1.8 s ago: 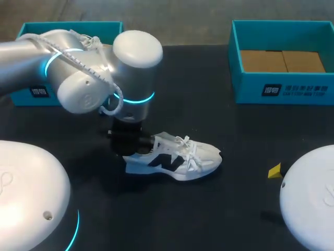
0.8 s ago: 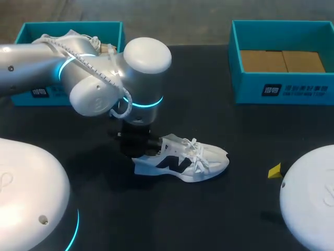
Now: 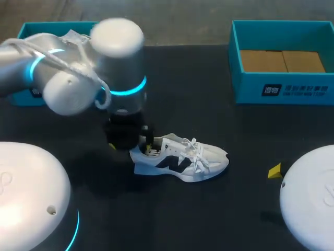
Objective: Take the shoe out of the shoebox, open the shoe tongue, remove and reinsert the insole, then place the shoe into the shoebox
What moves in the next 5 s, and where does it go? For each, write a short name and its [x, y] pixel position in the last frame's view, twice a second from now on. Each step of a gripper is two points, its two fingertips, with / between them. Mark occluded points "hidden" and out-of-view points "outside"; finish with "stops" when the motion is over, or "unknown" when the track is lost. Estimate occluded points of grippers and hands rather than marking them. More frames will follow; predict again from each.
robot's left gripper: [145, 146]/[117, 146] [131, 130]/[101, 140] [121, 124]/[96, 142] [121, 124]/[96, 143] [112, 120]/[92, 144] [108, 129]/[98, 156] [116, 141]/[107, 165] [117, 143]/[111, 165] [124, 142]/[120, 164] [131, 142]/[128, 162] [138, 142]/[135, 163]

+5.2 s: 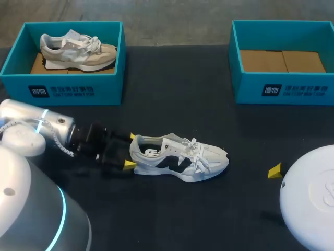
robot's left gripper: [140, 143]/[136, 164] [143, 146]/[140, 167] [147, 146]/[144, 166] [148, 145]/[146, 166] [151, 146]/[148, 166] [146, 144]/[143, 165] [152, 145]/[149, 166] stops
robot's right gripper: [269, 176]/[284, 196] [269, 176]/[284, 196] [269, 176]/[284, 196] [269, 176]/[284, 196] [269, 176]/[284, 196] [269, 176]/[284, 196] [269, 176]/[284, 196] [269, 176]/[284, 196] [269, 176]/[284, 196] [269, 176]/[284, 196] [262, 165]/[280, 184]

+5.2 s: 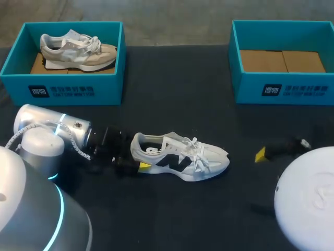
robot's right gripper: [256, 159]/[277, 177] [239, 145]/[266, 159] [221, 139]/[252, 149] [202, 138]/[235, 146] [197, 137]/[231, 144] [192, 134]/[225, 136] [173, 127]/[205, 128] [157, 129]/[188, 129] [150, 136]/[181, 134] [151, 140]/[181, 137] [150, 145]/[178, 140]

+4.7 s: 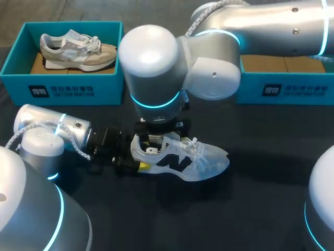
robot's right gripper: [150, 142]/[179, 138] [153, 145]/[181, 139] [157, 145]/[184, 137] [164, 148]/[188, 138] [171, 147]/[194, 135] [174, 143]/[198, 133] [182, 140]/[193, 137] [182, 145]/[183, 145] [191, 140]/[192, 140] [201, 142]/[202, 142] [209, 147]/[209, 148]

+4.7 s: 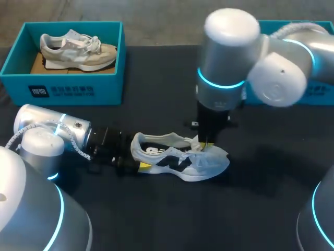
robot's right gripper: [205, 146]/[205, 146] [211, 149]/[212, 150] [211, 151]/[213, 151] [192, 142]/[215, 146] [175, 130]/[201, 123] [170, 124]/[172, 122] [165, 123]/[165, 123] [169, 127]/[169, 127] [164, 127]/[164, 127] [167, 136]/[167, 136] [168, 144]/[168, 144]

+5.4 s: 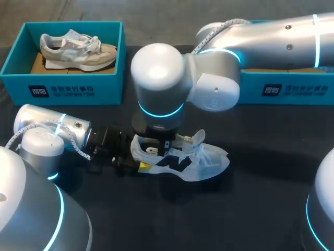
robot's right gripper: [167, 146]/[167, 146] [172, 152]/[172, 152] [178, 152]/[178, 152] [179, 156]/[182, 148] [180, 160]/[182, 153] [180, 163]/[180, 163] [176, 157]/[176, 157] [179, 153]/[179, 153] [181, 146]/[181, 146] [176, 147]/[176, 147] [175, 148]/[175, 148]

